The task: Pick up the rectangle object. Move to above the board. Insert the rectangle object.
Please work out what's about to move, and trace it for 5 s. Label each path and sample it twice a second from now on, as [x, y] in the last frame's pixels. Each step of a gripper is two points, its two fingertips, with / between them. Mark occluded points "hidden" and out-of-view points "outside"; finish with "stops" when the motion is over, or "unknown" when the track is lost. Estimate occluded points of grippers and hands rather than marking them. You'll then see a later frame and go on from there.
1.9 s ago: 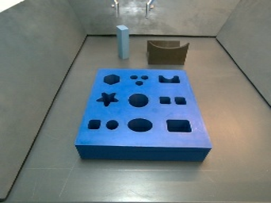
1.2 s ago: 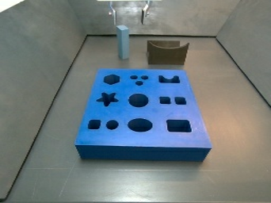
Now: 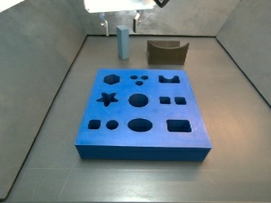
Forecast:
light blue rectangular block: [123, 42] [122, 42] [121, 43] [121, 42] [121, 42] [119, 26] [116, 10] [114, 0] hidden hidden [128, 20]
gripper: [134, 33]/[110, 36] [133, 41]/[110, 45] [126, 45]/[116, 47] [126, 45]/[116, 46] [126, 44]/[116, 46] [125, 29]/[114, 31] [122, 10]/[110, 11] outside outside outside [134, 9]/[115, 8]

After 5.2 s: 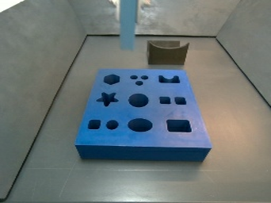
light blue rectangular block: [128, 20] [132, 28] [128, 28] [121, 29] [119, 36] [119, 41] [122, 39] [133, 13] [141, 10] [146, 21] [152, 32]
gripper: [140, 22]/[120, 21] [146, 31]/[125, 30] [140, 32]/[119, 30] [134, 36]/[115, 32] [131, 44]/[115, 37] [128, 56]/[116, 48] [130, 52]/[118, 43] [145, 20]/[132, 12] outside [157, 6]/outside [158, 53]/[150, 40]

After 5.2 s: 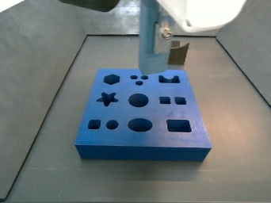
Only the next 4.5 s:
light blue rectangular block: [155, 36] [172, 47] [183, 63] [183, 87] [181, 97] [189, 104] [185, 104] [180, 103] [184, 114] [187, 121]
blue board with shaped holes: [143, 113] [143, 113] [143, 113] [143, 113] [143, 113] [143, 113] [141, 113] [141, 113] [144, 116] [146, 118]
gripper: [163, 54]/[154, 41] [182, 65]/[171, 51] [191, 72]/[182, 58] [185, 106]/[183, 90] [184, 113]/[181, 96] [195, 125]/[190, 107] [194, 113]/[190, 98] [183, 119]/[181, 102] [186, 133]/[182, 116] [195, 144]/[190, 127]

